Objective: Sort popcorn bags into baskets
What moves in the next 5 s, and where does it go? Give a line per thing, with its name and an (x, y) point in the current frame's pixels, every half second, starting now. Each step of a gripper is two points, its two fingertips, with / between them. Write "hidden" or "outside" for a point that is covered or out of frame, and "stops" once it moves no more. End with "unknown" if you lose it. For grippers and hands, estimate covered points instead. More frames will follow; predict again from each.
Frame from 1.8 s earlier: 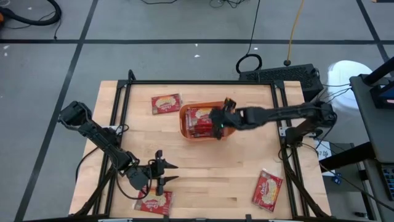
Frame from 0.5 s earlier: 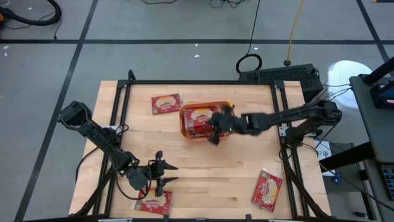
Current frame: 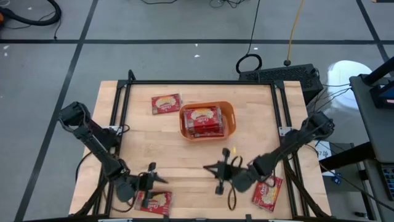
red popcorn bag: (153, 201) (153, 201) (154, 199) (157, 190) (160, 181) (161, 179) (164, 176) (171, 177) (176, 182) stops
robot's left gripper: (170, 183)/(168, 193) (152, 198)/(150, 208) (153, 207)/(150, 216) (155, 190)/(154, 195) (155, 189)/(154, 194) (157, 184)/(156, 189) (159, 184)/(159, 184) (163, 177)/(163, 177) (171, 187)/(171, 187) (175, 184)/(174, 188) (179, 177)/(179, 186)
robot's right gripper: (204, 165)/(204, 165) (199, 184)/(199, 184) (199, 184)/(199, 184) (199, 184)/(199, 184) (199, 185)/(199, 185) (199, 186)/(199, 186) (198, 184)/(198, 184) (185, 191)/(186, 186) (182, 190)/(183, 180) (183, 185)/(183, 185) (183, 183)/(183, 182)

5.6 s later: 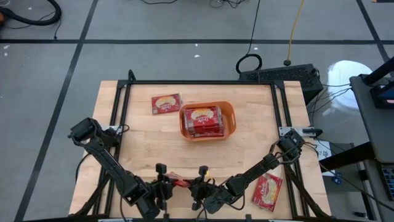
red popcorn bag: (178, 182) (178, 182) (179, 179) (187, 165) (201, 126) (203, 118) stops
robot's left gripper: (177, 179)/(177, 182) (178, 177)/(177, 181) (178, 178)/(178, 179) (182, 165)/(182, 166) (197, 124)/(197, 126) (202, 108)/(202, 110) (202, 110)/(203, 111) (204, 115)/(205, 116) (202, 112)/(203, 114) (198, 113)/(199, 115) (199, 111)/(200, 115)
robot's right gripper: (183, 182)/(183, 181) (183, 182)/(183, 181) (186, 185)/(187, 179) (215, 183)/(219, 174) (219, 192)/(222, 183) (220, 193)/(223, 185) stops

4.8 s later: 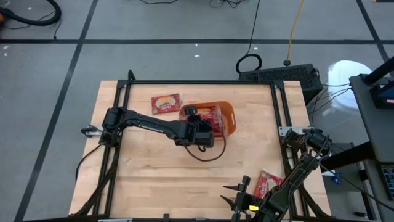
red popcorn bag: (267, 191) (267, 191) (267, 191) (267, 191) (267, 191) (267, 191) (267, 190) (266, 189) (253, 187) (237, 185) (237, 185)
robot's left gripper: (199, 114)/(199, 115) (201, 111)/(203, 119) (199, 110)/(201, 120) (195, 111)/(197, 119) (179, 144)/(180, 149) (171, 166)/(172, 171) (167, 174)/(168, 178) (168, 174)/(168, 179) (172, 177)/(172, 182) stops
robot's right gripper: (221, 195)/(223, 187) (221, 195)/(223, 187) (221, 195)/(223, 187) (220, 196)/(223, 188) (222, 201)/(224, 192) (229, 211)/(230, 203) (255, 198)/(260, 194) (257, 189)/(262, 186) (242, 189)/(245, 184) (230, 200)/(231, 194) (236, 206)/(236, 199)

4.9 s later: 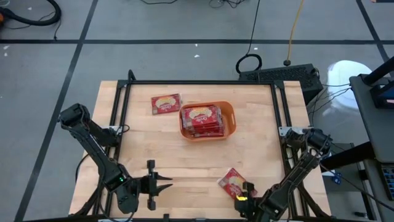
red popcorn bag: (237, 185) (236, 185) (234, 182) (232, 179) (230, 177) (228, 178) (222, 180) (213, 178) (210, 174) stops
robot's left gripper: (173, 179)/(173, 184) (173, 179)/(173, 184) (173, 179)/(173, 184) (174, 178)/(174, 183) (174, 178)/(174, 183) (175, 176)/(175, 180) (191, 182)/(191, 186) (205, 177)/(203, 191) (204, 171)/(203, 181) (202, 174)/(202, 178) (202, 180)/(202, 185)
robot's right gripper: (234, 207)/(234, 200) (238, 204)/(236, 197) (241, 191)/(239, 186) (232, 189)/(232, 182) (232, 191)/(231, 184) (230, 186)/(230, 185) (225, 188)/(225, 188) (216, 183)/(216, 183) (211, 178)/(211, 178) (212, 189)/(212, 186) (212, 185)/(212, 179)

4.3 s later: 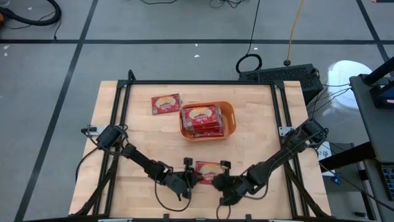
red popcorn bag: (211, 173) (210, 173) (209, 173) (208, 172) (208, 171) (208, 172) (207, 171) (207, 171) (208, 168) stops
robot's left gripper: (202, 175)/(202, 179) (203, 177)/(203, 181) (200, 184)/(199, 189) (197, 173)/(196, 184) (199, 172)/(198, 183) (199, 177)/(197, 186) (194, 182)/(192, 191) (196, 173)/(194, 183) (198, 171)/(197, 178) (197, 172)/(197, 174) (198, 172)/(198, 174)
robot's right gripper: (211, 182)/(211, 182) (212, 188)/(212, 180) (213, 181)/(213, 180) (210, 180)/(210, 180) (212, 184)/(212, 183) (214, 183)/(213, 177) (211, 180)/(211, 180) (208, 179)/(208, 179) (207, 178)/(207, 178) (206, 177)/(206, 177) (207, 179)/(207, 172)

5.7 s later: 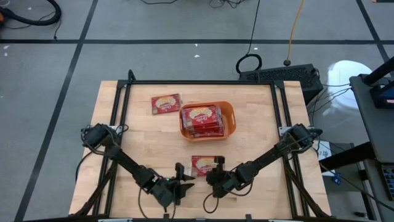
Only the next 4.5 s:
red popcorn bag: (207, 166) (206, 165) (206, 165) (205, 168) (204, 171) (204, 173) (203, 175) (201, 176) (200, 176) (199, 171)
robot's left gripper: (196, 178)/(195, 183) (198, 164)/(198, 176) (198, 167)/(198, 169) (199, 170)/(200, 173) (200, 172)/(200, 174) (199, 172)/(199, 173) (196, 171)/(196, 180) (192, 164)/(195, 177) (194, 173)/(194, 175) (189, 167)/(189, 167)

